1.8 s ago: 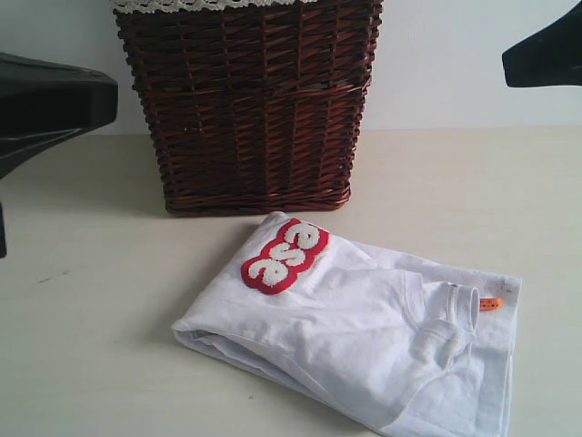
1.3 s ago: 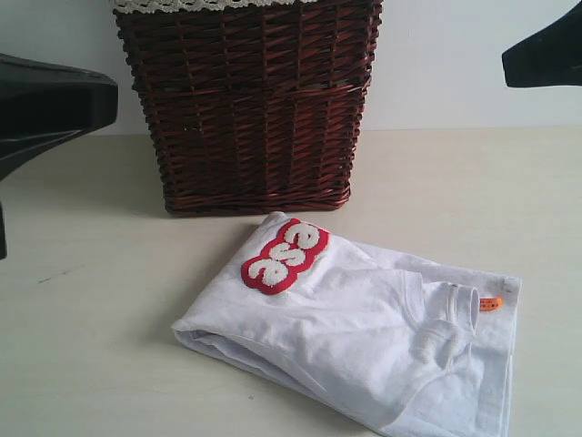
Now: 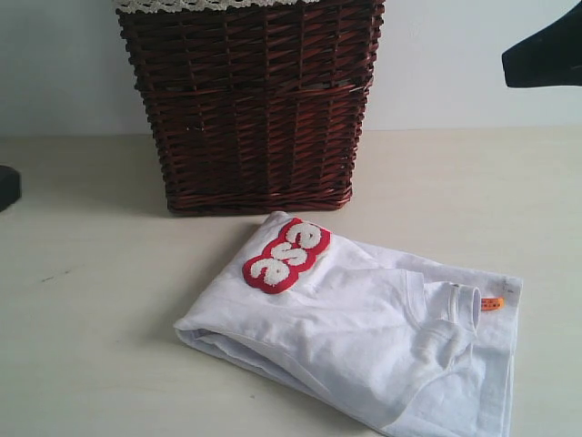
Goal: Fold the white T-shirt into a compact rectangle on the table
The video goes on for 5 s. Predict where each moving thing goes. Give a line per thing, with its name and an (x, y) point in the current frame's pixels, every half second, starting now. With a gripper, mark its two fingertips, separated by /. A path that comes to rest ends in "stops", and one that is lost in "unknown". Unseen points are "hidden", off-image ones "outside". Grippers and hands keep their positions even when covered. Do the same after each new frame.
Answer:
robot's left gripper: (16, 184)/(16, 185) outside outside outside outside outside outside outside stops
robot's right gripper: (503, 70)/(516, 67) (503, 70)/(516, 67) (503, 70)/(516, 67) (503, 70)/(516, 67) (503, 70)/(516, 67) (503, 70)/(516, 67) (503, 70)/(516, 67) (503, 70)/(516, 67) (503, 70)/(516, 67) (490, 87)/(502, 86) (455, 285)/(504, 278)

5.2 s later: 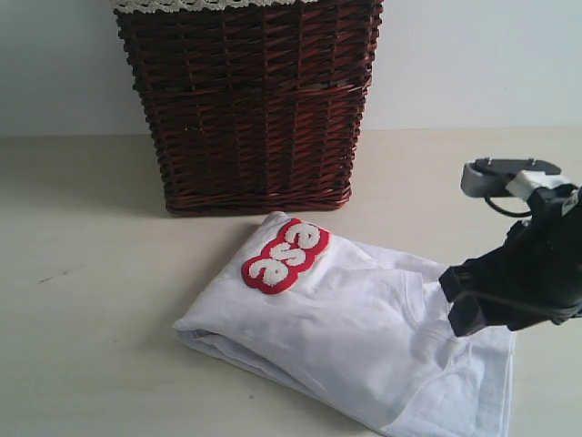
white T-shirt with red logo: (366, 328) (366, 328) (365, 317) (377, 308) (441, 309) (506, 311) (541, 310) (550, 310) (545, 312) (493, 321) (381, 331)
robot's right gripper: (448, 327)/(501, 323) (423, 357)/(472, 358) (436, 327)/(464, 323) (440, 279)/(446, 277) (490, 225)/(496, 223) outside outside outside (504, 308)/(505, 307) (412, 335)/(412, 335) (282, 343)/(282, 343)

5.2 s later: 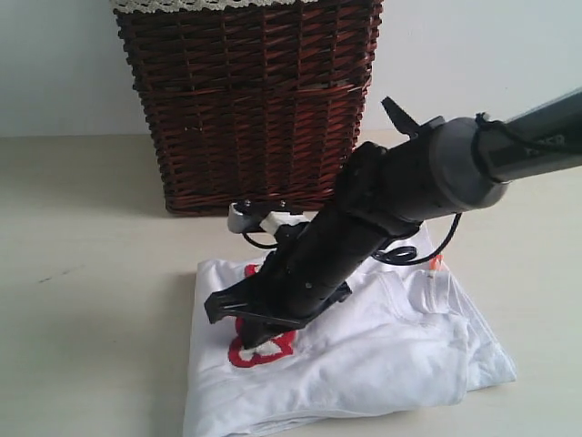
robot's right gripper: (244, 340)/(245, 340) (339, 142)/(339, 142) outside outside outside outside outside outside outside outside outside

